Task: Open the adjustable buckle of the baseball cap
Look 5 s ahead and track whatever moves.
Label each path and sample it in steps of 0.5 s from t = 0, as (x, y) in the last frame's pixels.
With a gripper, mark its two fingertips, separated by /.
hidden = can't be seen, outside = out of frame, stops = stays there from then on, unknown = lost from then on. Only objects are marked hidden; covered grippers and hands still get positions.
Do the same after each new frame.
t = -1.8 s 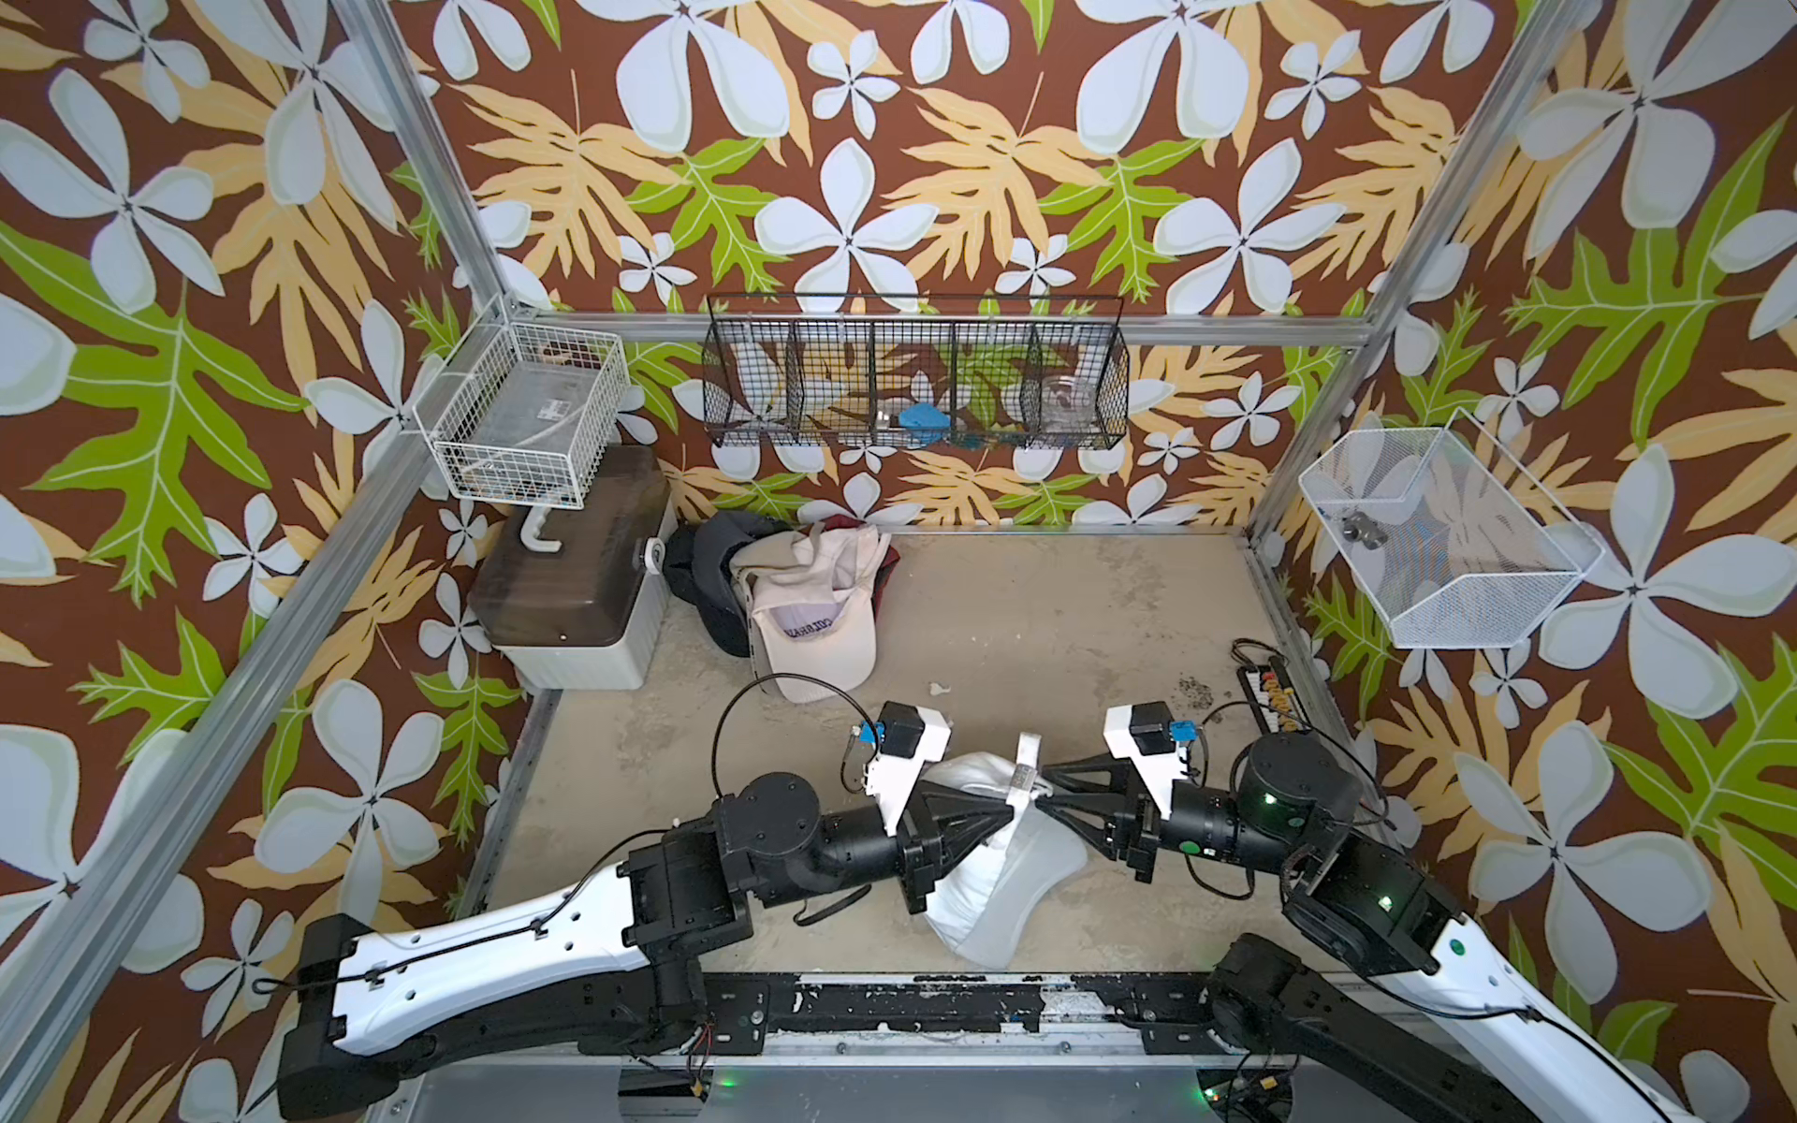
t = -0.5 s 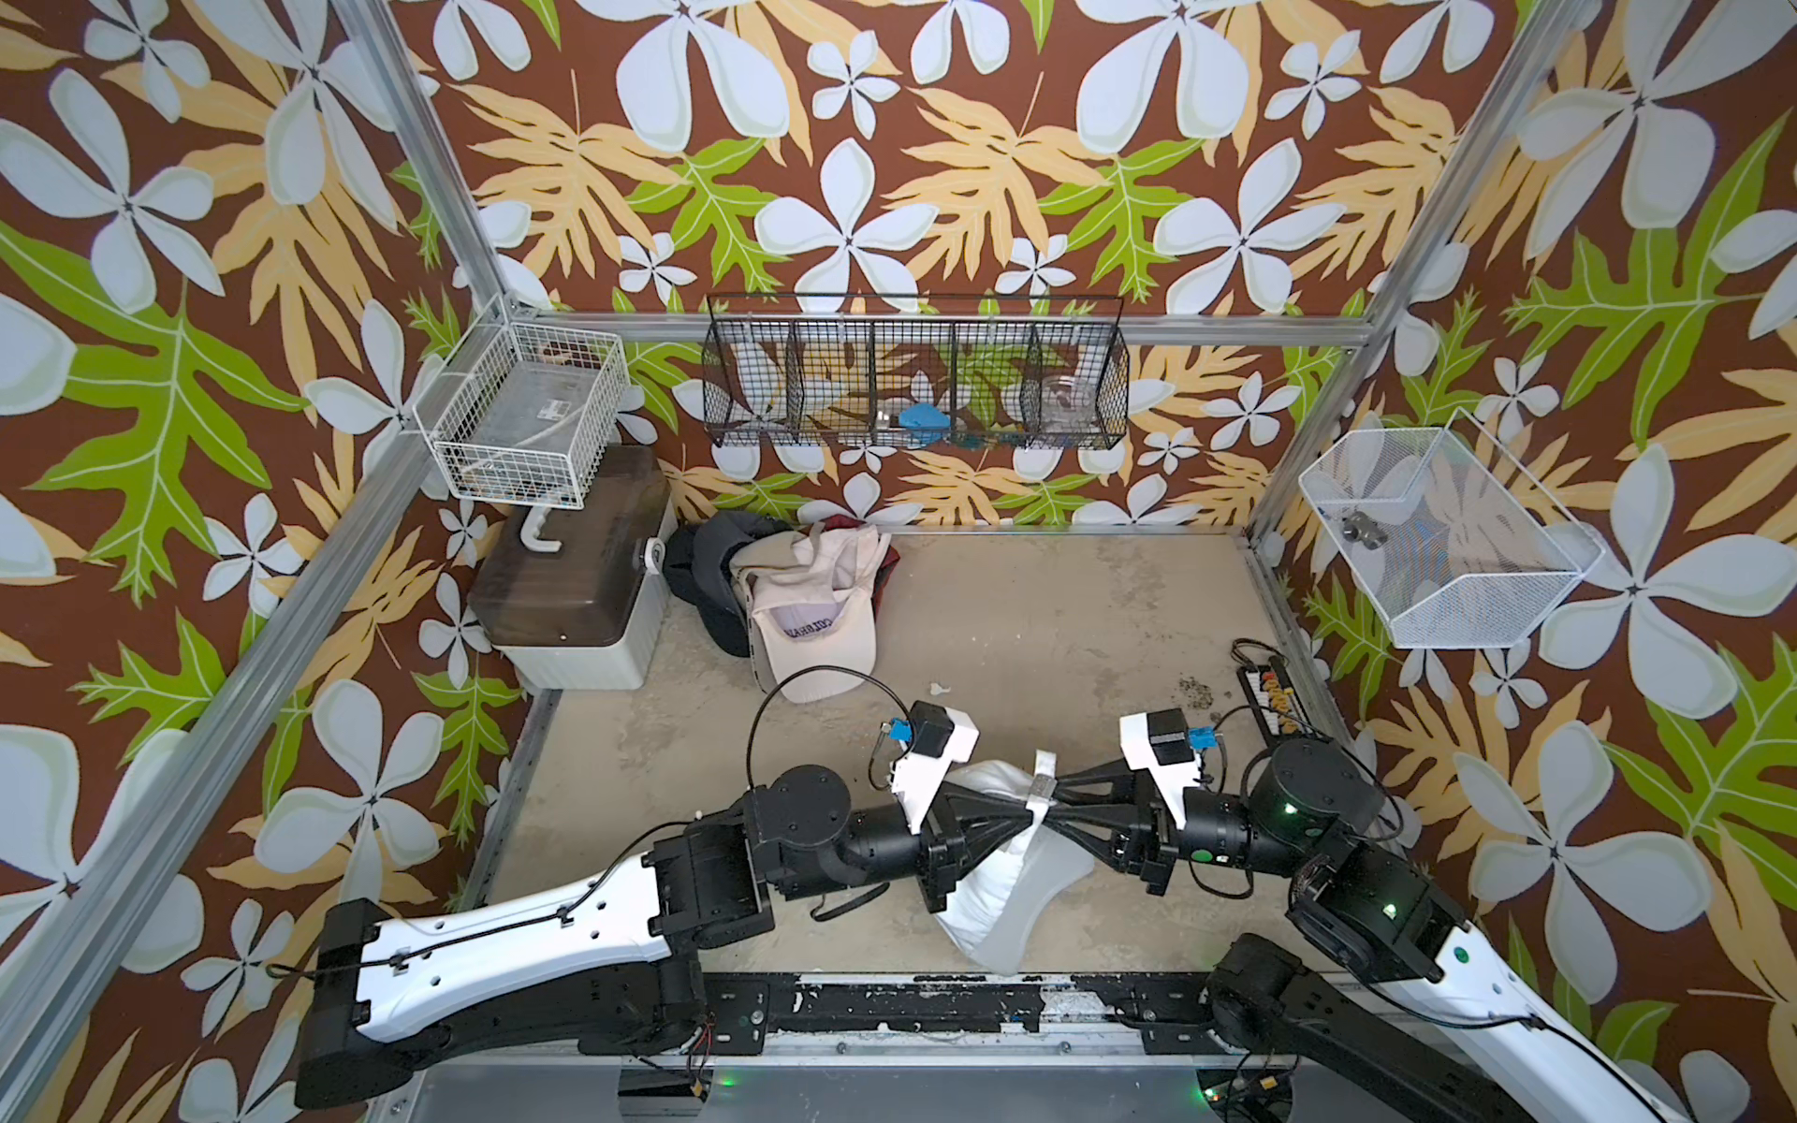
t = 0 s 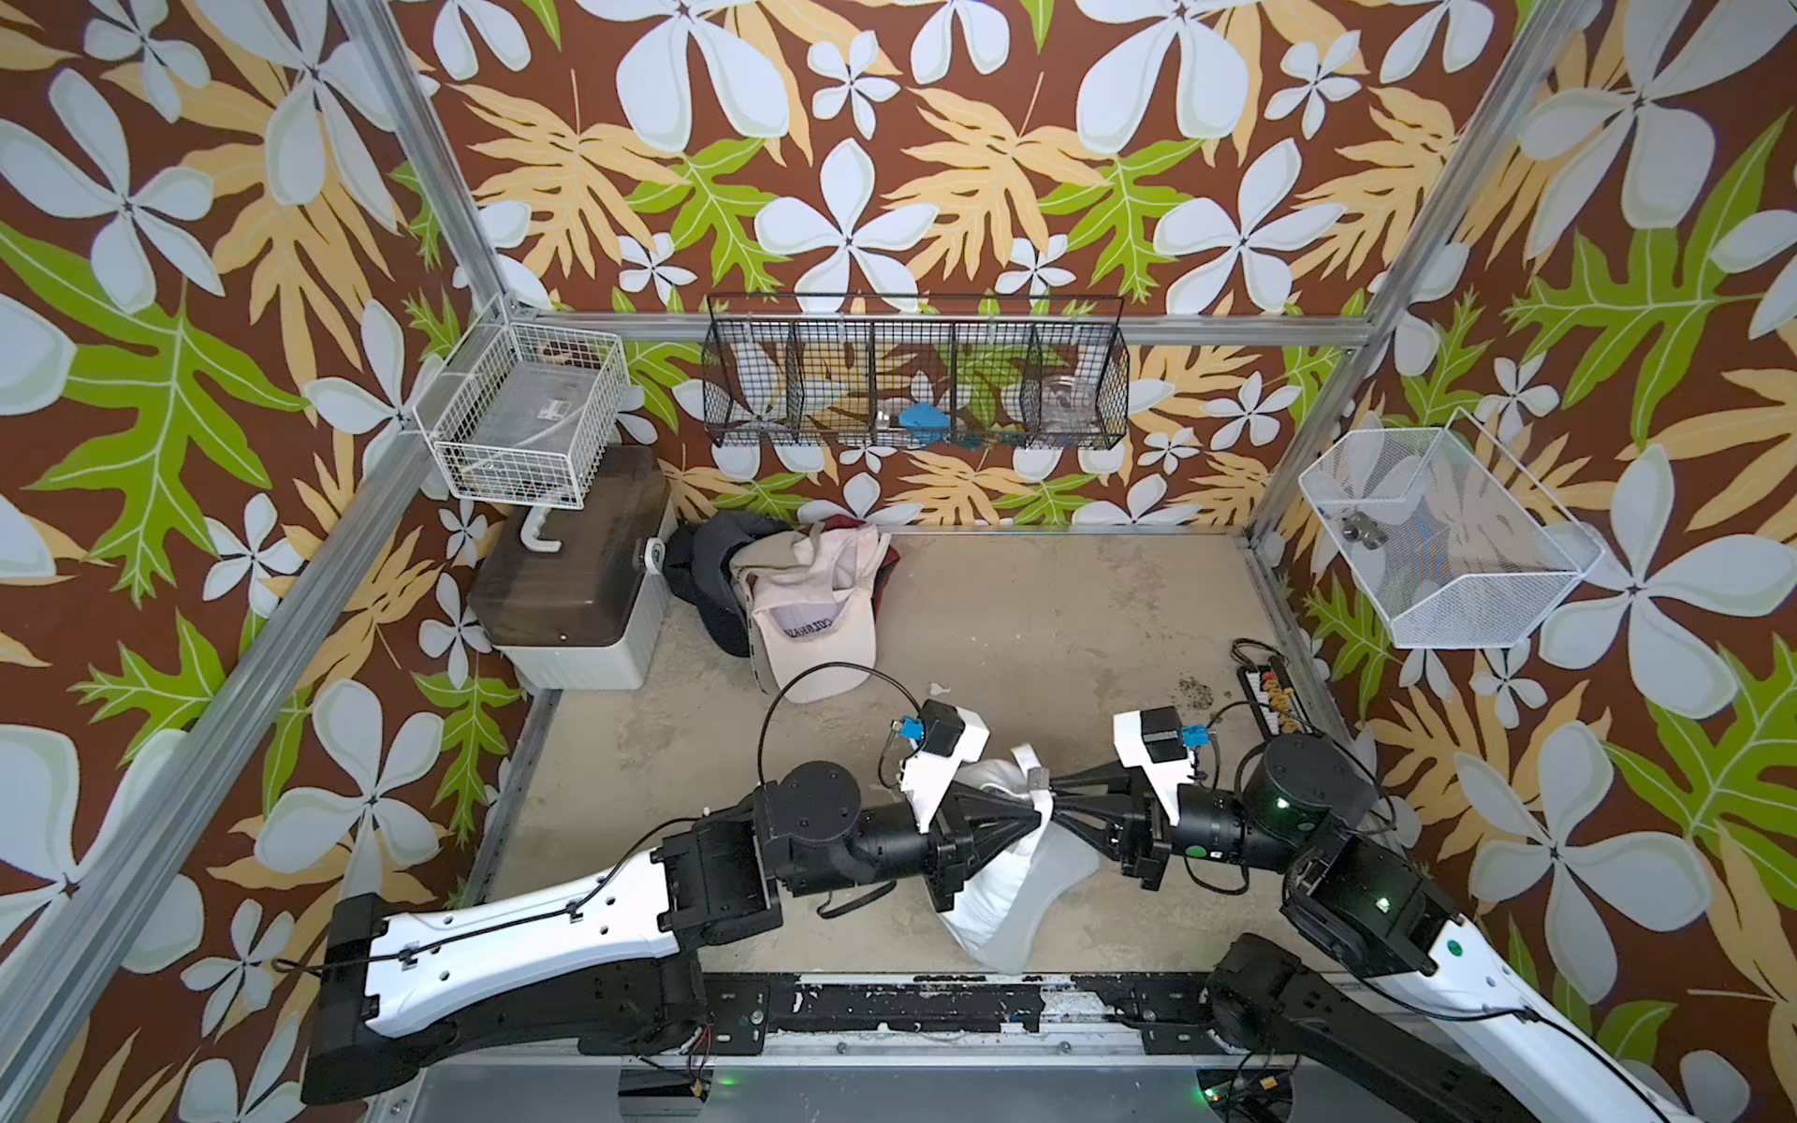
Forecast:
white baseball cap: (1011, 856) (1014, 856) (1011, 842) (1011, 830) (1009, 813) (1005, 793) (987, 778) (972, 733) (967, 678) (970, 653) (993, 653)
robot's left gripper: (1038, 817)/(1039, 819) (1037, 823)/(1038, 824) (1032, 830)/(1033, 832) (1031, 837)/(1031, 839) (1028, 847)/(1029, 848) (1016, 846)/(1017, 848) (943, 744)/(944, 746) (902, 667)/(903, 668) (906, 587)/(907, 588) (919, 570)/(920, 570) (891, 543)/(934, 555)
robot's right gripper: (1034, 804)/(1036, 790) (1037, 792)/(1037, 787) (1036, 775)/(1037, 771) (1037, 755)/(1039, 752) (1034, 732)/(1036, 729) (1037, 709)/(1039, 706) (1036, 705)/(1038, 702) (1022, 669)/(1024, 667) (1012, 582)/(1015, 581) (1011, 571)/(1013, 571) (1012, 560)/(1040, 556)

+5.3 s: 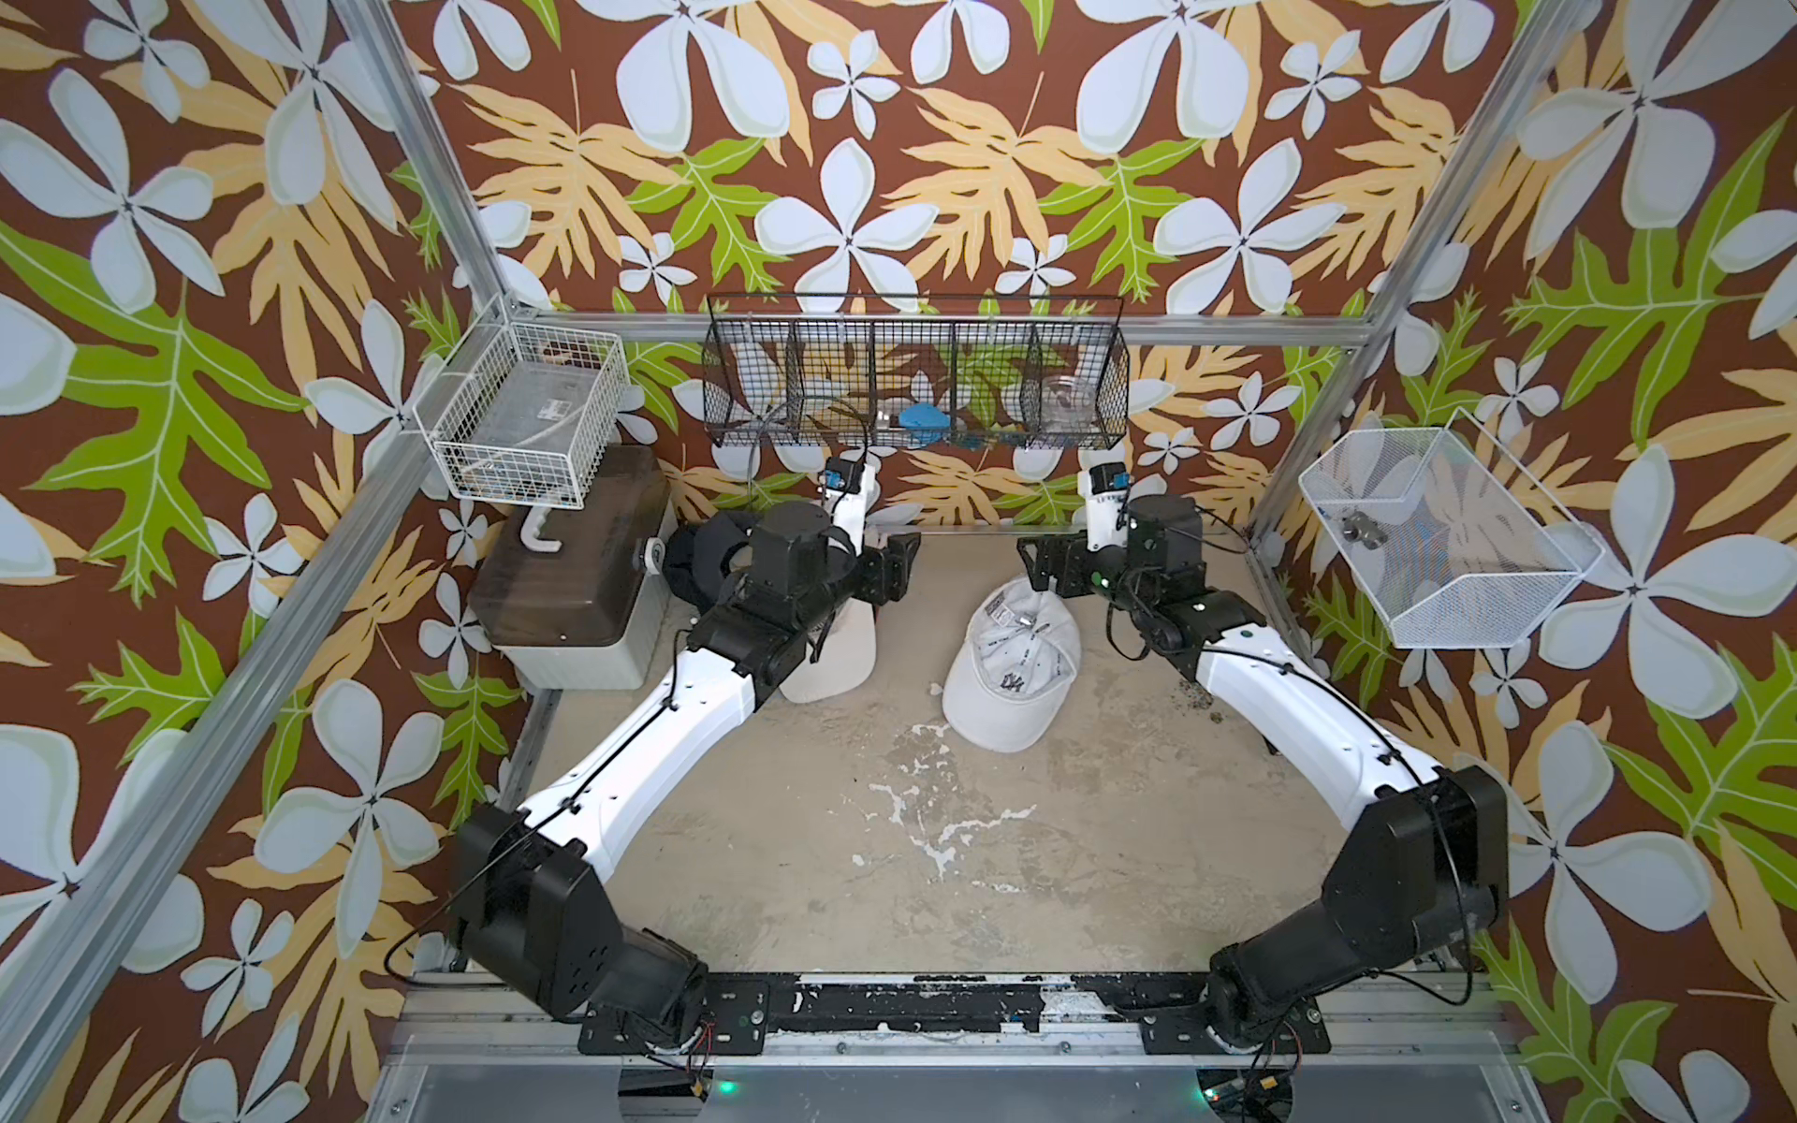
robot's left gripper: (864, 523)/(917, 536) (777, 546)/(848, 557) (724, 642)/(792, 641) (704, 697)/(768, 689) (679, 721)/(756, 707) (670, 746)/(745, 736) (671, 732)/(746, 722) (689, 707)/(763, 705) (698, 693)/(771, 694) stops
robot's right gripper: (1021, 543)/(1080, 536) (1095, 569)/(1169, 566) (1133, 665)/(1213, 666) (1144, 713)/(1223, 716) (1144, 727)/(1222, 730) (1139, 734)/(1216, 737) (1133, 724)/(1209, 726) (1129, 703)/(1204, 705) (1128, 686)/(1203, 686) (1148, 690)/(1225, 696) (1165, 690)/(1243, 703)

